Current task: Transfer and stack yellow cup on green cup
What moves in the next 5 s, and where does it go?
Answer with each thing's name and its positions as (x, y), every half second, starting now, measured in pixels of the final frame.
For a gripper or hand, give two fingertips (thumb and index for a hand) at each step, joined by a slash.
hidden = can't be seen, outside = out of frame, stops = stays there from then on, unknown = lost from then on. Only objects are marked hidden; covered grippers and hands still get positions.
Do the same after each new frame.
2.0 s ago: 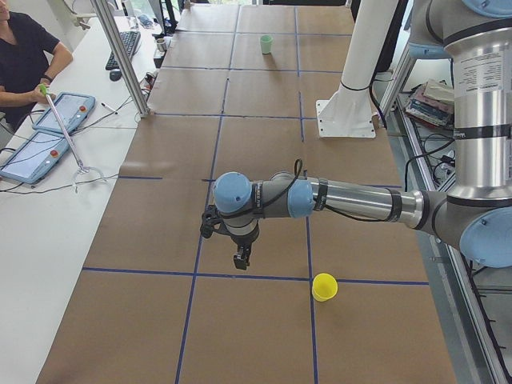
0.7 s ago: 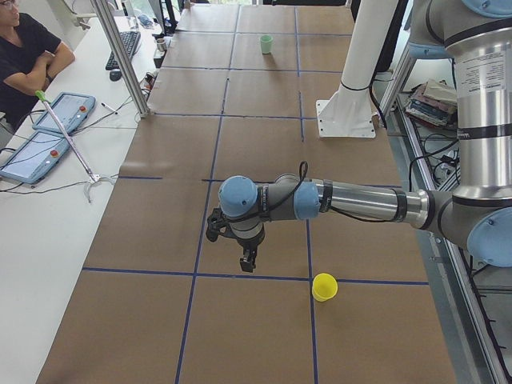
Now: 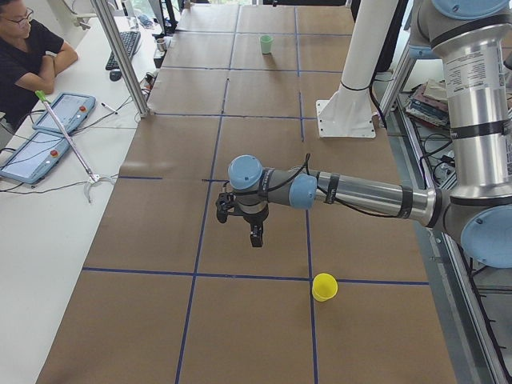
yellow cup: (324, 287) (324, 287) (324, 287) (324, 287) (324, 287) (324, 287) (324, 288) (325, 288) (325, 289) (324, 293) (320, 301)
hand on the left: (49, 58)/(53, 58) (41, 40)/(41, 34) (36, 28)/(33, 19) (37, 30)/(34, 21) (36, 29)/(33, 20) (36, 29)/(33, 20) (36, 29)/(32, 20) (35, 29)/(32, 20) (62, 30)/(65, 27) (74, 31)/(79, 30) (71, 31)/(76, 30)
robot's left gripper: (259, 245)/(261, 220) (266, 237)/(260, 217) (273, 237)/(260, 223) (284, 246)/(263, 240) (307, 255)/(282, 257) (320, 261)/(295, 270) (331, 269)/(308, 282) (335, 276)/(314, 290) (337, 285)/(316, 300) (341, 300)/(324, 312) (332, 311)/(314, 319)

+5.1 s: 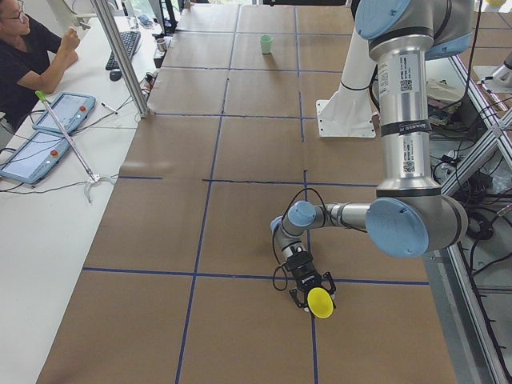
yellow cup: (320, 302) (258, 290) (230, 238) (202, 186) (188, 140) (213, 113) (231, 97) (246, 89) (259, 82) (265, 82) (269, 81)
hand on the left: (70, 31)/(75, 30) (33, 24)/(29, 15) (31, 24)/(28, 15) (31, 24)/(27, 15) (30, 24)/(27, 15) (29, 24)/(26, 15) (33, 32)/(32, 25) (40, 44)/(44, 42) (46, 55)/(53, 56) stops
robot's left gripper: (327, 312)/(308, 320) (266, 302)/(246, 300) (206, 252)/(193, 243) (179, 201)/(174, 190) (183, 148)/(186, 140) (207, 120)/(213, 111) (228, 103)/(237, 96) (241, 92)/(251, 85) (252, 88)/(263, 82) (259, 88)/(269, 82) (263, 87)/(273, 80)
robot's right gripper: (272, 9)/(266, 4) (271, 8)/(266, 3) (271, 8)/(265, 3) (270, 7)/(263, 2) (263, 6)/(255, 1) (252, 8)/(246, 4) (243, 19)/(239, 17) (245, 45)/(243, 44) (254, 62)/(254, 61) (263, 70)/(262, 69) (264, 73)/(263, 71)

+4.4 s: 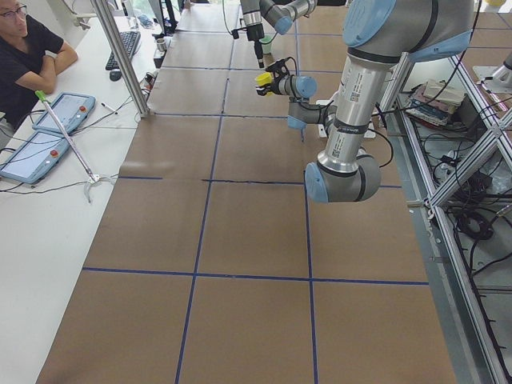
yellow cup: (265, 82) (268, 82) (271, 81) (271, 80) (271, 79) (270, 78) (268, 78) (261, 78) (257, 56) (255, 36) (259, 34)
robot's left gripper: (257, 89)/(268, 82) (262, 87)/(273, 81) (264, 86)/(275, 79) (265, 85)/(275, 78) (265, 82)/(276, 75) (264, 82)/(278, 73) (264, 82)/(278, 73) (262, 82)/(277, 72) (262, 82)/(277, 73) (262, 92)/(274, 80) (262, 98)/(272, 85)
robot's right gripper: (262, 70)/(262, 68) (264, 73)/(263, 71) (268, 76)/(267, 74) (271, 78)/(269, 76) (271, 81)/(270, 80) (271, 81)/(270, 80) (267, 80)/(267, 80) (260, 79)/(260, 79) (249, 57)/(249, 57) (259, 34)/(259, 34) (268, 28)/(268, 28)

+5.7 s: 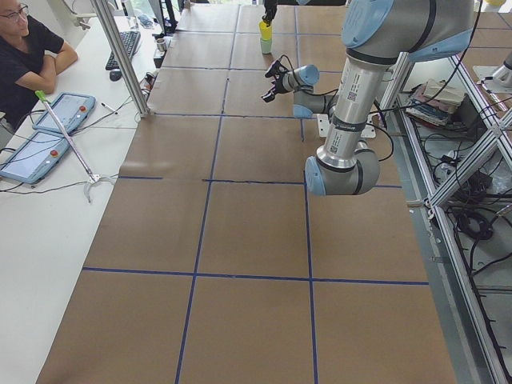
yellow cup: (266, 30) (266, 34) (266, 38) stops
robot's left gripper: (263, 98)/(273, 85) (263, 98)/(273, 85) (263, 103)/(272, 89) (254, 121)/(260, 105) (232, 157)/(238, 139) (213, 208)/(224, 188) (206, 241)/(220, 220) (206, 276)/(221, 251) (218, 290)/(228, 262) (248, 280)/(252, 250) (257, 270)/(258, 241)
robot's right gripper: (269, 31)/(269, 30) (268, 33)/(271, 29) (265, 30)/(272, 23) (264, 19)/(270, 13) (266, 7)/(269, 1) (269, 0)/outside (270, 0)/outside (270, 1)/outside stops

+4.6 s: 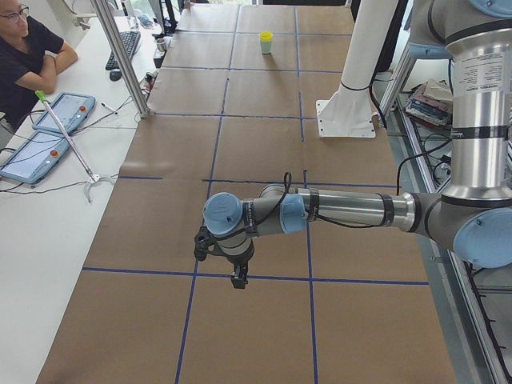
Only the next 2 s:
robot's left gripper: (250, 279)/(254, 249) (257, 270)/(258, 241) (262, 271)/(262, 242) stops

